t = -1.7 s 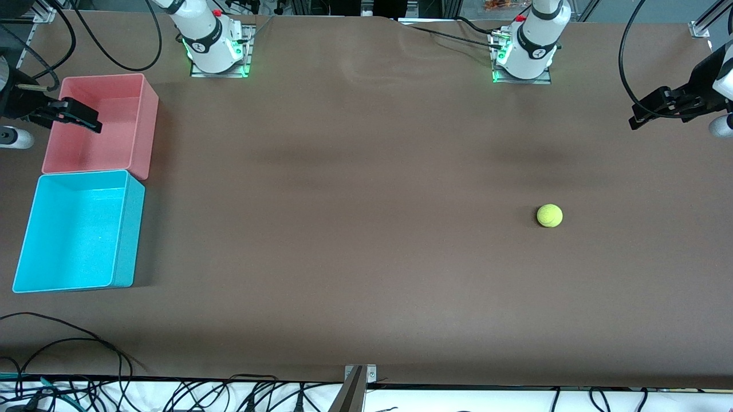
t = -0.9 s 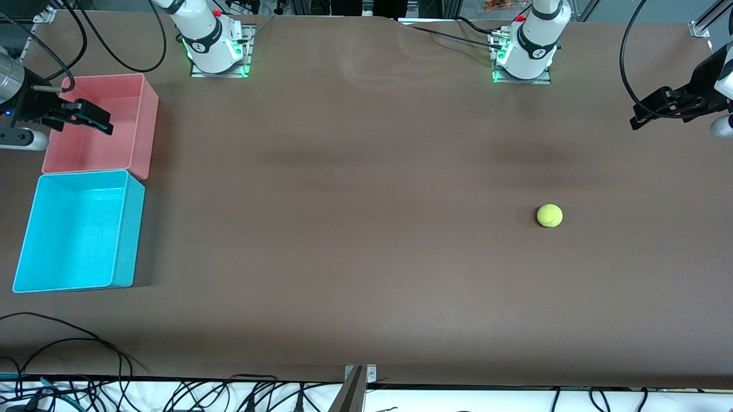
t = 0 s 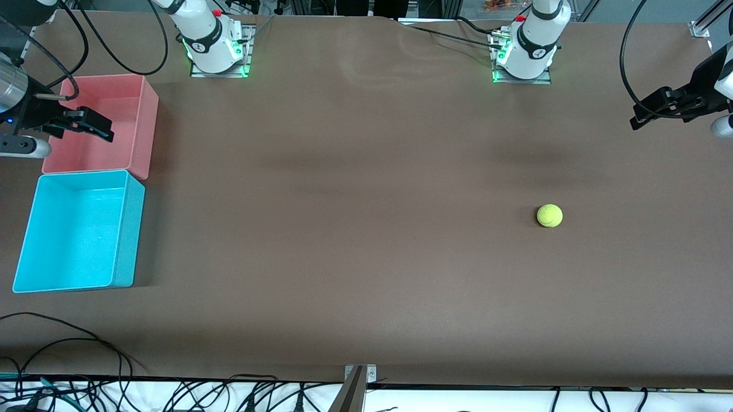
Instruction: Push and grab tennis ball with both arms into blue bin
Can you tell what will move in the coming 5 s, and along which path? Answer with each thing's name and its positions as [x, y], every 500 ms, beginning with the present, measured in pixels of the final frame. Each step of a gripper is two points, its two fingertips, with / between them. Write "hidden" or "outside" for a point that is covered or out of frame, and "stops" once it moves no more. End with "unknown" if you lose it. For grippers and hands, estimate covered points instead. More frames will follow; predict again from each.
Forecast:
robot's left gripper: [634, 124]/[680, 118] [631, 124]/[677, 118] [631, 124]/[677, 118] [631, 124]/[677, 118] [631, 124]/[677, 118] [632, 124]/[678, 117] [634, 124]/[680, 117] [634, 123]/[679, 117] [633, 123]/[679, 117] [631, 124]/[677, 117] [621, 133]/[666, 126]

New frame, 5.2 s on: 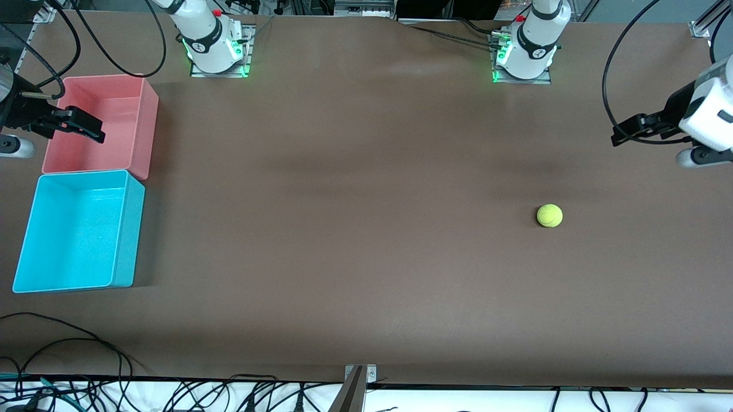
robot's left gripper: [615, 141]/[658, 134] [595, 165]/[635, 159] [581, 185]/[619, 181] [563, 199]/[597, 196] [552, 205]/[582, 202] [555, 205]/[566, 207] [565, 207]/[566, 207] [566, 209]/[566, 209] [565, 208]/[565, 208] [573, 209]/[573, 210] [569, 213]/[569, 213]

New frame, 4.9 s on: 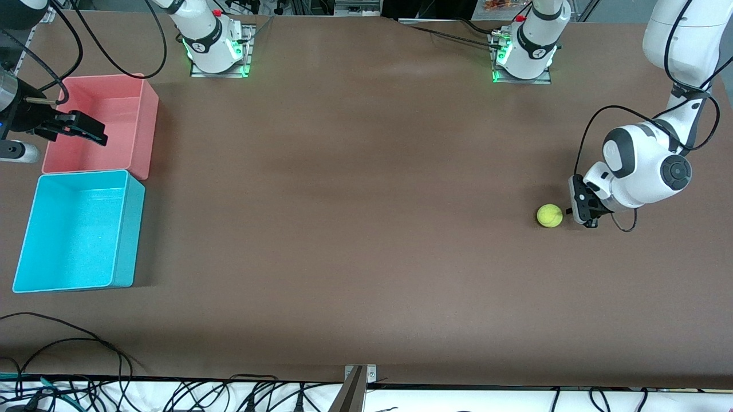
yellow-green tennis ball: [550, 215] [550, 215] [550, 215] [492, 224] [434, 234] [360, 247] [285, 264] [213, 283] [152, 306] [108, 324] [100, 315]
robot's left gripper: [570, 213]/[570, 213] [565, 212]/[565, 212] [564, 216]/[564, 217] [552, 218]/[552, 219] [497, 220]/[497, 220] [502, 221]/[504, 224] [503, 219]/[507, 228] [513, 217]/[521, 231] [531, 210]/[548, 237] [539, 208]/[558, 235] [541, 208]/[560, 235]
robot's right gripper: [57, 137]/[103, 141] [57, 137]/[103, 141] [57, 137]/[103, 141] [57, 137]/[103, 141] [58, 138]/[104, 142] [70, 145]/[115, 148] [117, 161]/[160, 159] [121, 173]/[164, 171] [126, 184]/[168, 182] [124, 196]/[164, 192] [117, 212]/[157, 208]

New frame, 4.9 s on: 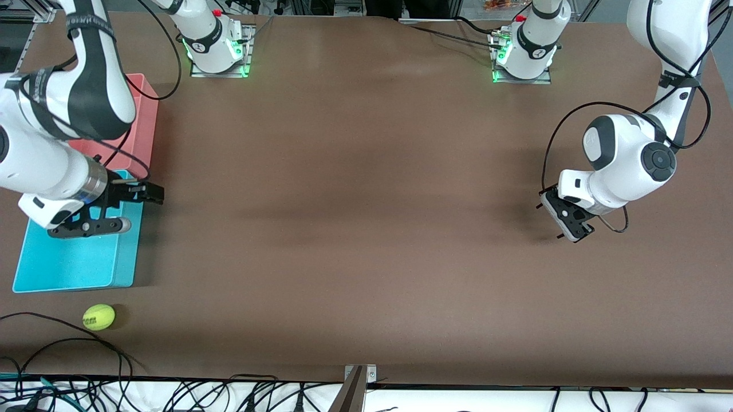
yellow-green tennis ball: [99, 317] [102, 311] [106, 306] hidden hidden hidden hidden hidden [87, 302] [67, 293] [62, 262]
robot's left gripper: [540, 208]/[559, 235] [541, 207]/[560, 234] [542, 207]/[561, 234] [555, 209]/[578, 237] [569, 200]/[596, 229] [574, 193]/[604, 221] [581, 181]/[614, 207] [589, 170]/[624, 195] [605, 153]/[644, 179] [619, 138]/[661, 165] [642, 122]/[689, 147]
robot's right gripper: [119, 203]/[159, 200] [121, 245]/[160, 239] [133, 288]/[172, 280] [106, 304]/[148, 294] [95, 312]/[136, 303] [91, 318]/[130, 308] [90, 316]/[127, 307] [96, 315]/[122, 309] [86, 318]/[113, 311] [48, 313]/[80, 305] [63, 267]/[90, 261]

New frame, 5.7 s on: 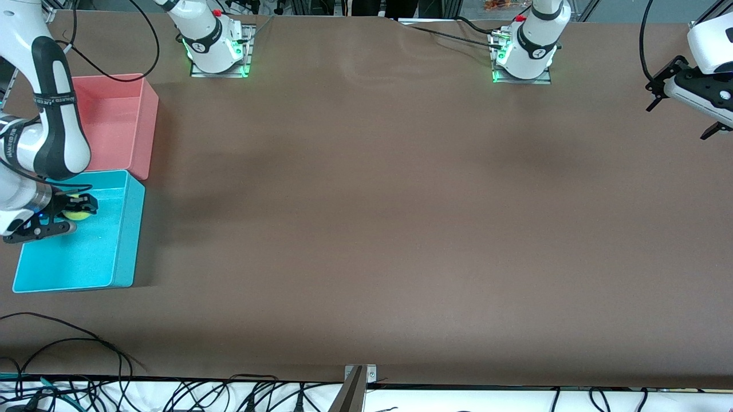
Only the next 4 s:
yellow-green tennis ball: [77, 208] [91, 208] [102, 207] stops
robot's left gripper: [653, 109]/[702, 134] [650, 111]/[702, 132] [648, 113]/[704, 126] [637, 112]/[687, 123] [640, 113]/[688, 124] [633, 112]/[681, 124] [633, 111]/[681, 123] [643, 112]/[691, 122] [638, 113]/[685, 123]
robot's right gripper: [68, 217]/[92, 212] [80, 211]/[103, 207] [71, 216]/[106, 210] [54, 211]/[92, 205] [21, 196]/[66, 192] outside/[42, 150] [30, 132]/[76, 130] stops

